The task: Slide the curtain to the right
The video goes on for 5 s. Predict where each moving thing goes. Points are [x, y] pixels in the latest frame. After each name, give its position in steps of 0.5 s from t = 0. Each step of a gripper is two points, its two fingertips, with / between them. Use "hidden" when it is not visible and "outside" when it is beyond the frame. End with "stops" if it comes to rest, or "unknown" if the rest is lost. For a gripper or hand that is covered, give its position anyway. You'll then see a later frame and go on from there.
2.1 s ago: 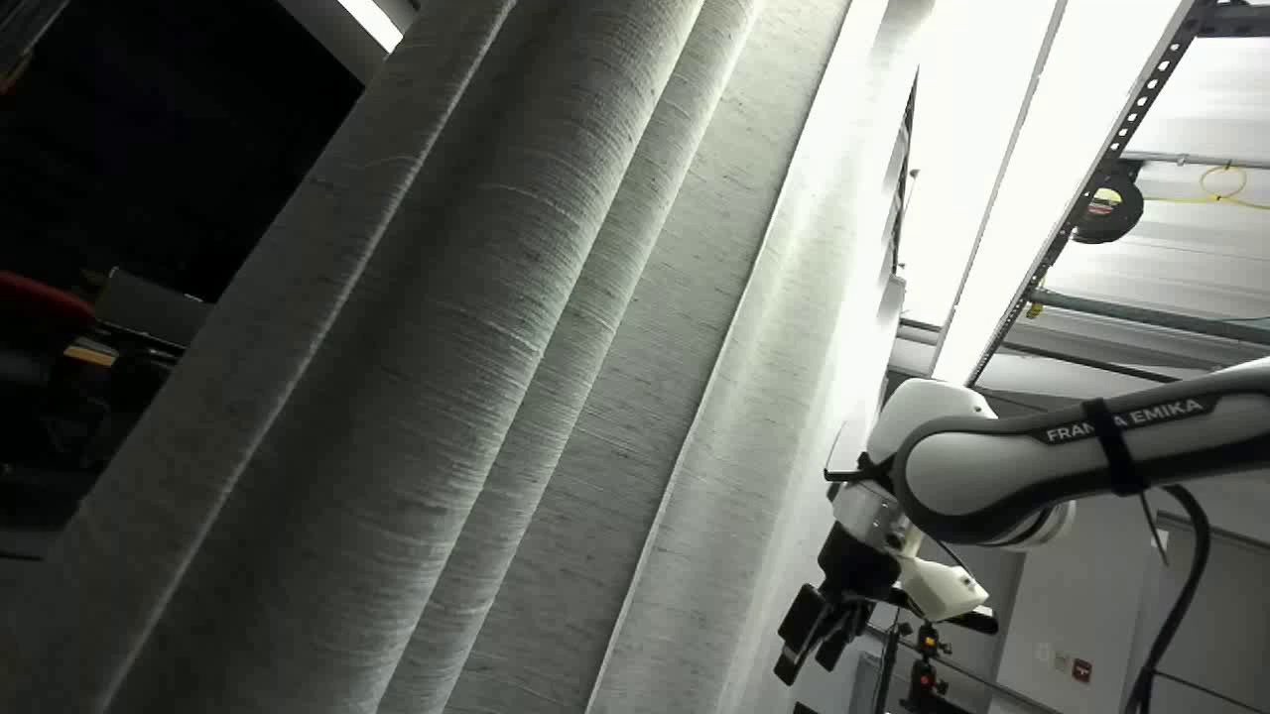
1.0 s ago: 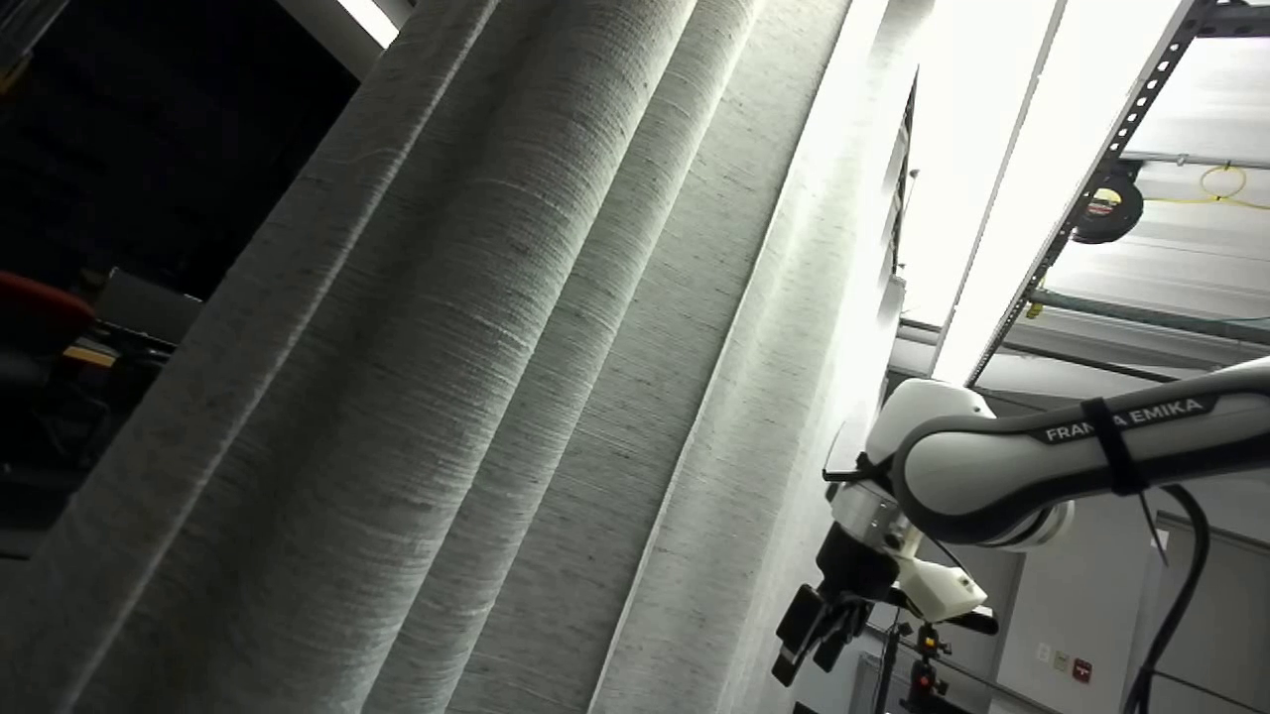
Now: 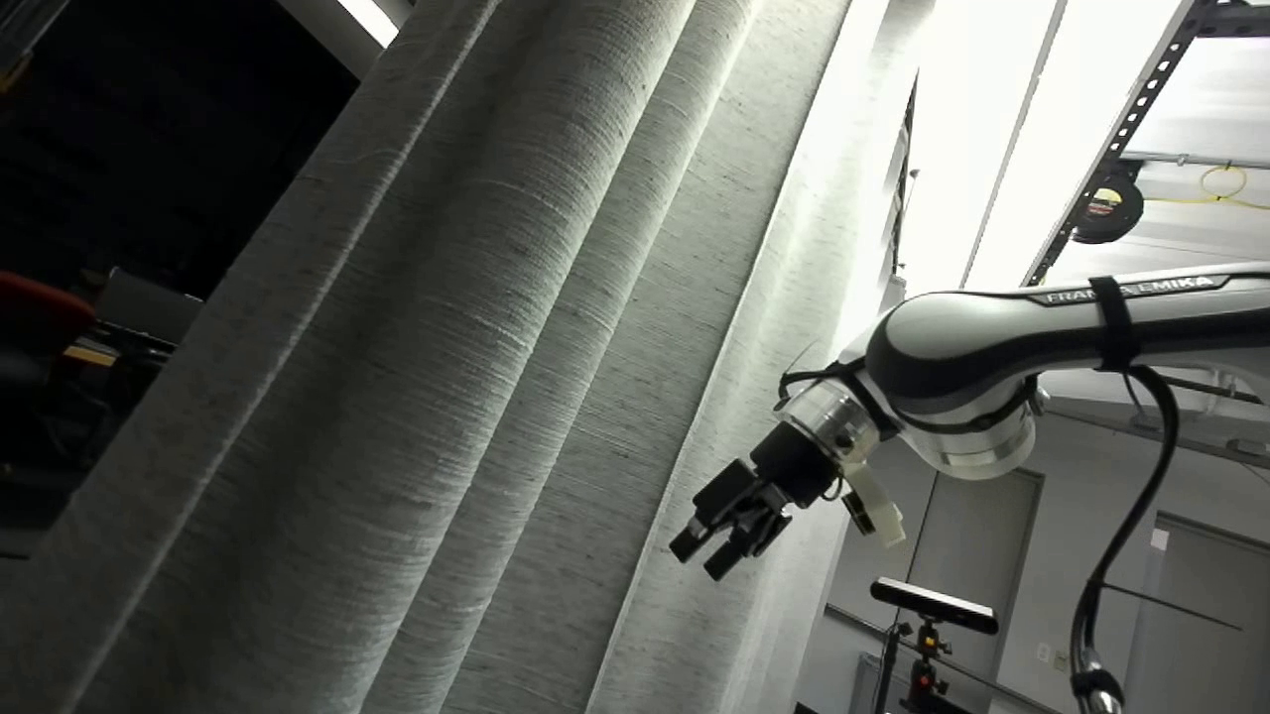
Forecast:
grey fabric curtain: [510, 381] [512, 381] [514, 381] [515, 381] [515, 381] [523, 380] [559, 375] [595, 371] [612, 373] stops
gripper: [711, 577]/[679, 562] [678, 473]/[654, 442] [678, 369]/[656, 326] [681, 310]/[662, 261] [670, 289]/[660, 266] [660, 301]/[660, 301] [673, 325]/[672, 325] [720, 357]/[719, 357] [788, 393]/[787, 393] [806, 411]/[805, 411] [737, 390]/[736, 390]

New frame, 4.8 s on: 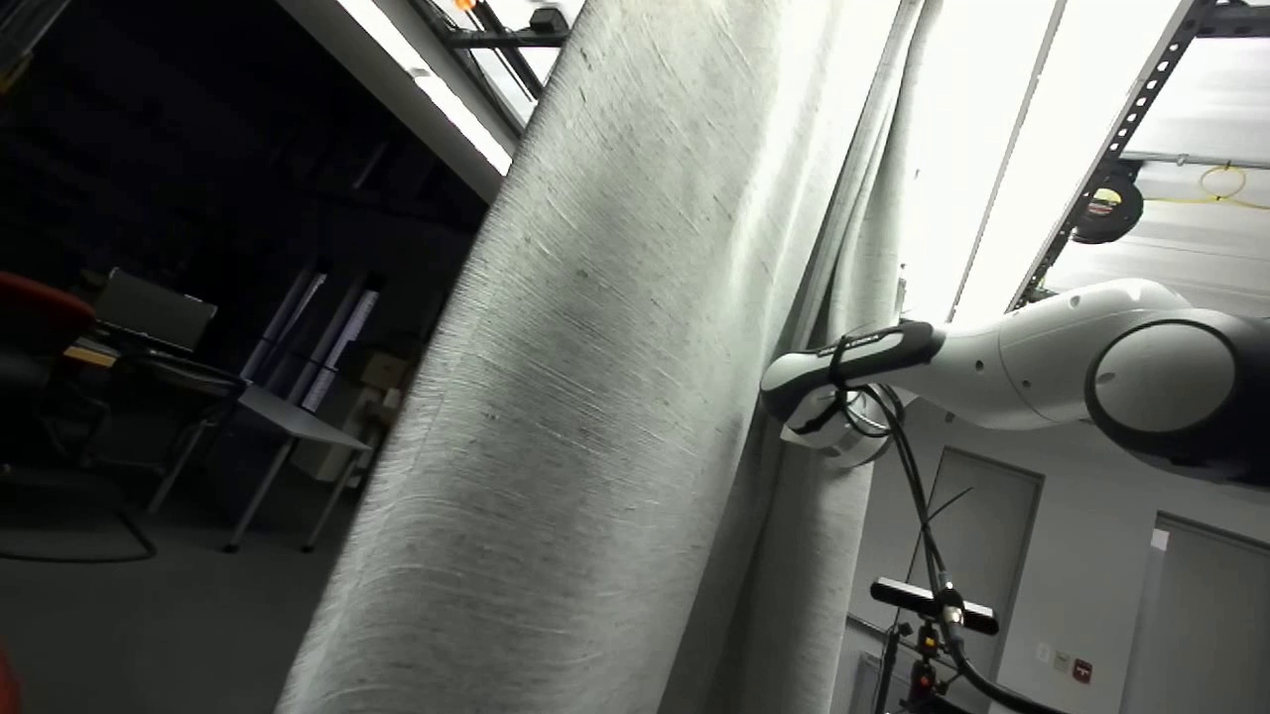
grey fabric curtain: [641, 377] [597, 375] [627, 379] [662, 379] [585, 381] [554, 382] [580, 381] [610, 379] [621, 379] [613, 379] [581, 381]
gripper: [769, 401]/[768, 401] [702, 373]/[701, 373] [679, 352]/[679, 352] [671, 455]/[649, 438] [733, 549]/[703, 524] [734, 550]/[705, 525] [726, 545]/[697, 523] [681, 471]/[663, 441] [681, 423]/[680, 386] stops

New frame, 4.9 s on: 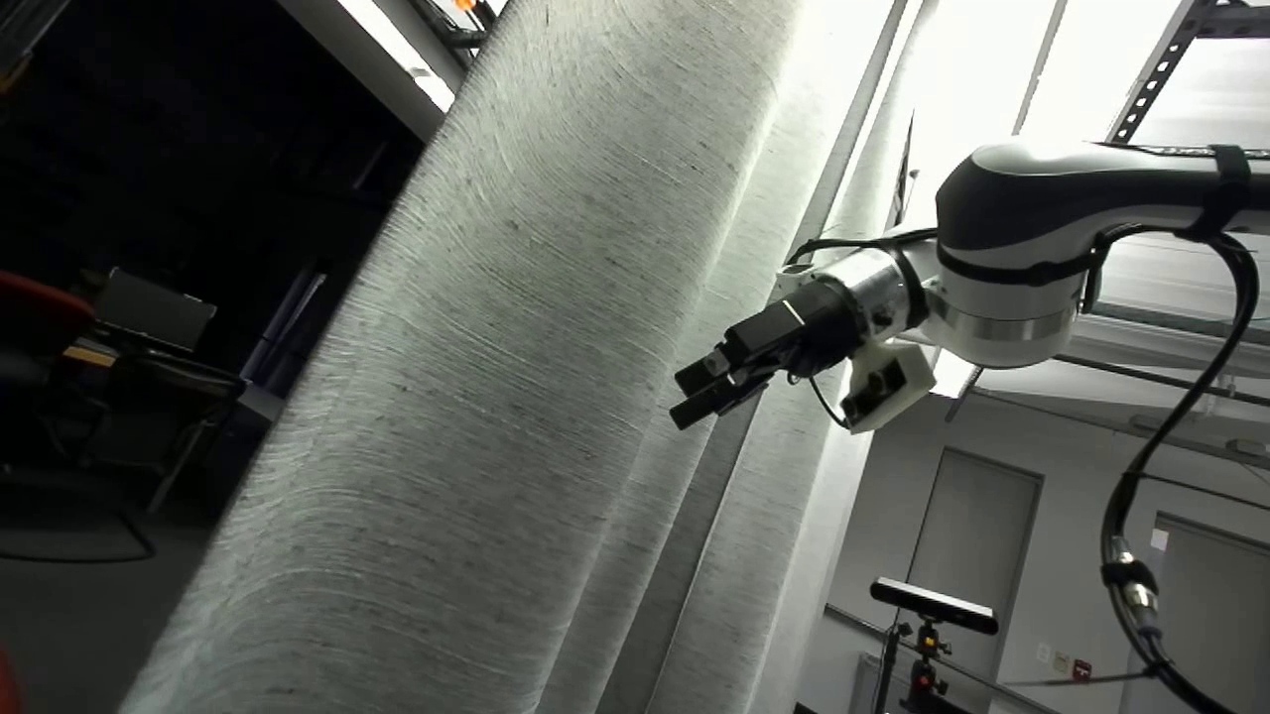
grey fabric curtain: [579, 381] [588, 381] [599, 380] [619, 379] [609, 380] [589, 381] [588, 381] [593, 381] [603, 380] [620, 379] [653, 381]
gripper: [676, 423]/[681, 393] [669, 417]/[683, 387] [669, 417]/[682, 387] [667, 421]/[685, 395] [662, 421]/[691, 400] [648, 381]/[664, 358] [638, 369]/[651, 348] [633, 351]/[646, 338] [621, 341]/[625, 338] stops

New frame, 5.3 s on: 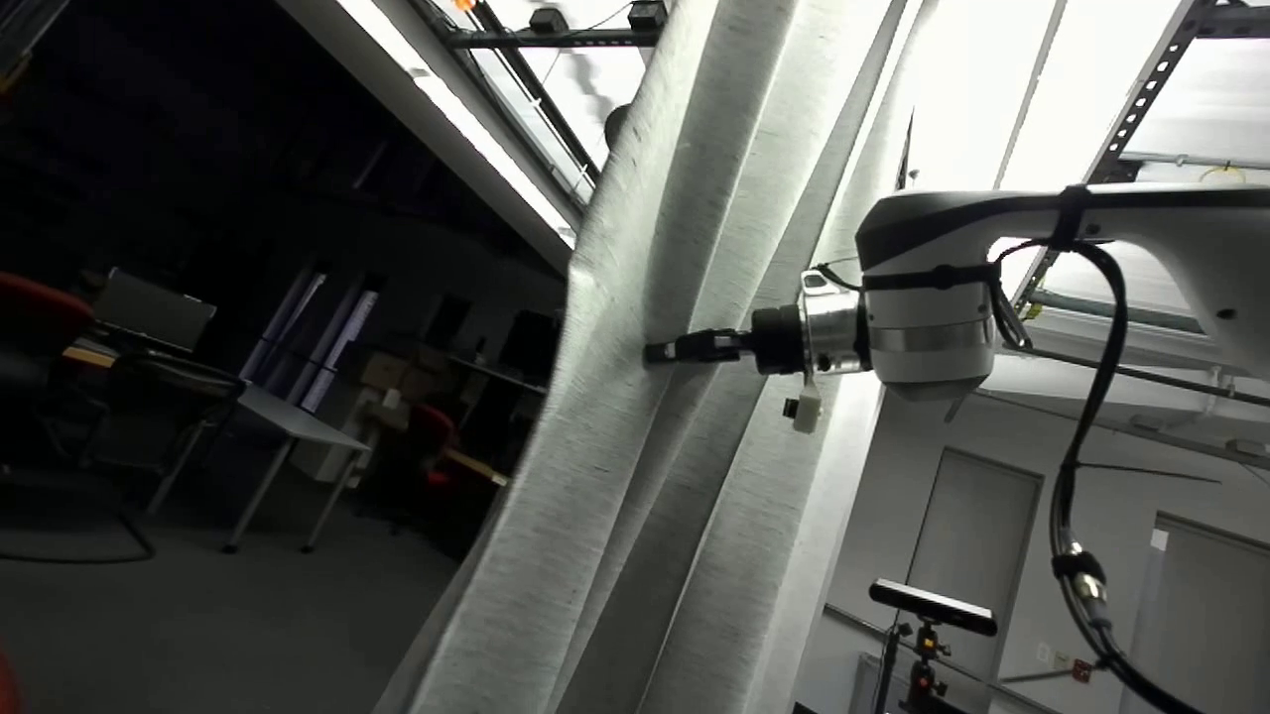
grey fabric curtain: [695, 381] [762, 392] [811, 387] [801, 384] [757, 390] [735, 399] [758, 407] [815, 400] [787, 374] [737, 392] [708, 401]
gripper: [649, 356]/[648, 356] [772, 393]/[772, 393] [883, 442]/[882, 441] [835, 440]/[834, 439] [771, 430]/[771, 430] [784, 438]/[784, 438] [873, 453]/[873, 453] [903, 456]/[902, 456] [818, 441]/[817, 441] [778, 436]/[778, 436] [763, 450]/[763, 446]

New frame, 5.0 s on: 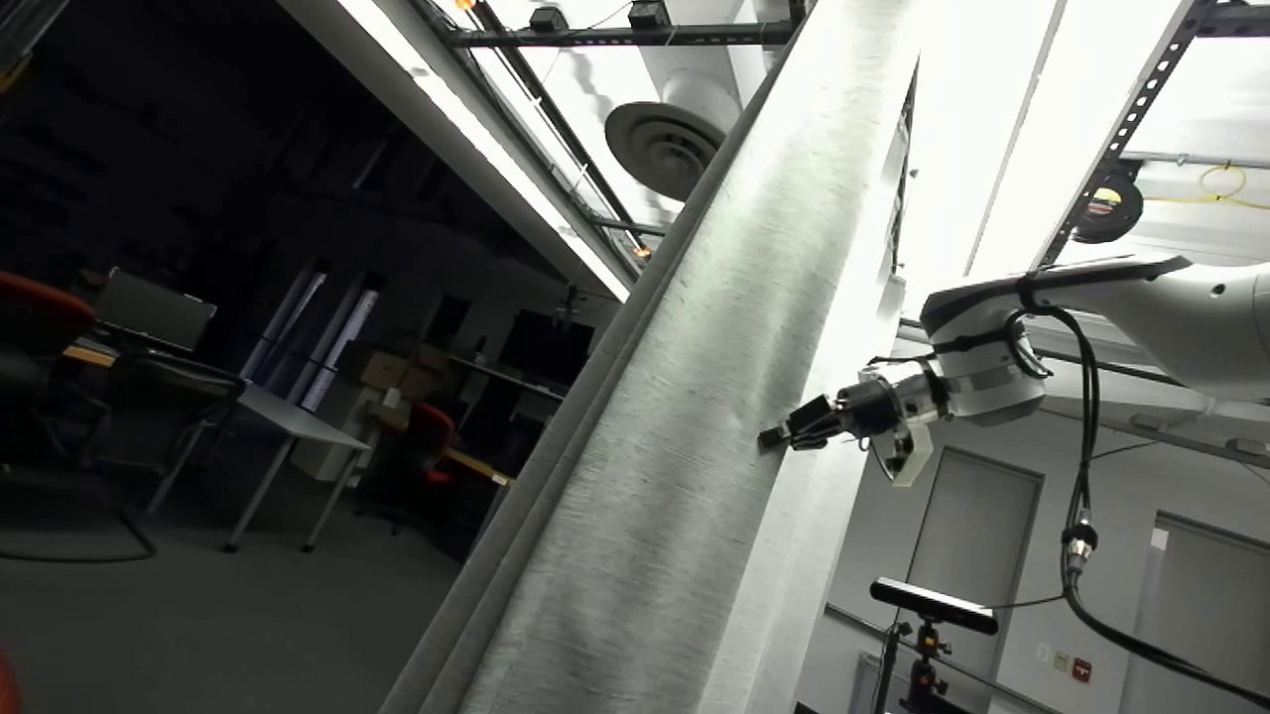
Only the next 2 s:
grey fabric curtain: [708, 401] [719, 396] [730, 393] [746, 392] [762, 391]
gripper: [763, 450]/[763, 446] [755, 476]/[760, 460] [752, 450]/[770, 427] [759, 398]/[779, 368] [758, 385]/[773, 352]

